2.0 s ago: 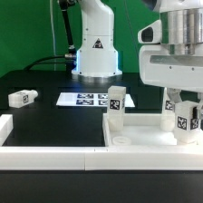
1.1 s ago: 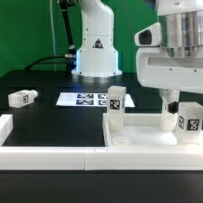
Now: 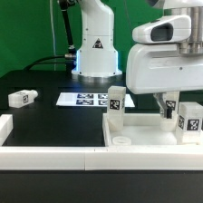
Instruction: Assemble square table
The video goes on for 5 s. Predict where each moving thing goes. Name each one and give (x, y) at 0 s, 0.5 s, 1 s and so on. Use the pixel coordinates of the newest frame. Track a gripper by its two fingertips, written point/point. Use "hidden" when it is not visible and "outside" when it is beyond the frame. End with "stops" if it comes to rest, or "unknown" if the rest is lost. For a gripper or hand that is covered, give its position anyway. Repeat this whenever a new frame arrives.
gripper: (170, 118)/outside (180, 116)/(198, 116) (179, 114)/(196, 117) (181, 114)/(193, 119) (188, 113)/(193, 118) (177, 113)/outside (172, 116)/outside (174, 121)/outside (184, 121)/outside (181, 120)/(199, 123) (182, 118)/(192, 123)

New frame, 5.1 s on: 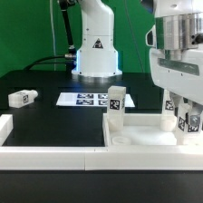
white square tabletop: (154, 136) (154, 136) (154, 136) (154, 136) (153, 136) (152, 136) (148, 134) (144, 133) stops
white table leg: (188, 125) (189, 125) (189, 125) (189, 125) (188, 125) (186, 125) (182, 124) (177, 124) (176, 123) stops
gripper: (182, 118)/(191, 123) (181, 117)/(195, 123) (172, 116)/outside (171, 119)/outside (175, 120)/outside (181, 119)/(199, 119) (173, 118)/(191, 120) (164, 116)/(186, 121) (157, 115)/(194, 123) (154, 92)/(194, 96) (144, 88)/(183, 91)

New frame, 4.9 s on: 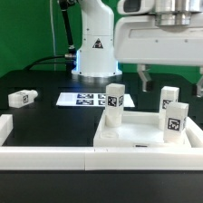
gripper: (153, 91)/(193, 95) (115, 70)/(155, 70) (106, 73)/(145, 71) (71, 75)/(104, 72) (62, 74)/(94, 72) (19, 70)/(52, 65) (12, 73)/(43, 68) (5, 77)/(35, 72) (1, 85)/(27, 82) (6, 88)/(31, 84) outside/(20, 91)

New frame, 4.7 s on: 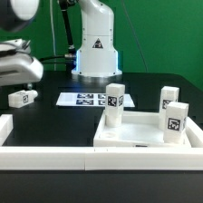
white table leg: (23, 98) (23, 98) (23, 98) (23, 98) (23, 98) (23, 93) (24, 85) (35, 77) (51, 71) (73, 73) (84, 75)
gripper: outside/(22, 90) outside/(20, 91) (5, 98)/(26, 98) (12, 99)/(24, 99) (13, 99)/(23, 99) (13, 98)/(23, 99) (18, 80)/(29, 79) (25, 75)/(37, 75) (42, 67)/(56, 67) (61, 69)/(76, 70) (74, 65)/(90, 65)

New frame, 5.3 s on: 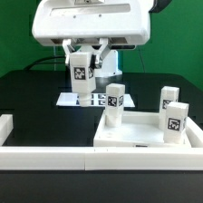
white table leg: (115, 105) (115, 105) (115, 105) (115, 105) (113, 105) (111, 105) (109, 105) stops
white table leg: (168, 108) (168, 108) (168, 108) (168, 108) (167, 108) (165, 107) (162, 107) stops
white table leg: (83, 78) (111, 105) (112, 108) (112, 111) (111, 113) (109, 115) (108, 117) (110, 117) stops
gripper: (75, 67)/(91, 68) (104, 92)/(121, 94) (106, 93)/(123, 95) (105, 99)/(121, 101) (104, 99)/(121, 101) (101, 101)/(117, 103) (102, 106)/(119, 109) (96, 106)/(125, 110) (92, 105)/(129, 110) (86, 92)/(124, 95) (96, 94)/(134, 95)

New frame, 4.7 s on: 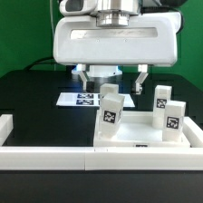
white square tabletop: (139, 132) (139, 132) (142, 133) (146, 134) (150, 135) (153, 136) stops
white table leg: (174, 122) (174, 122) (176, 122) (180, 123) (184, 124) (188, 125) stops
white table leg: (109, 105) (109, 105) (110, 105) (112, 106) (113, 107) (116, 108) stops
white table leg: (162, 107) (162, 107) (163, 107) (166, 107) (169, 108) (170, 108) stops
white table leg: (111, 117) (111, 117) (112, 118) (114, 118) (117, 119) (121, 121) (123, 121) (123, 121) (123, 121) (122, 121) (120, 121)
gripper: (92, 92)/(131, 94) (94, 98)/(132, 99) (93, 105)/(131, 108) (100, 111)/(120, 113) (104, 111)/(114, 115) (118, 111)/(116, 116) (115, 106)/(122, 118) (108, 106)/(130, 116) (105, 110)/(142, 116) (110, 112)/(132, 115) (117, 112)/(127, 117)

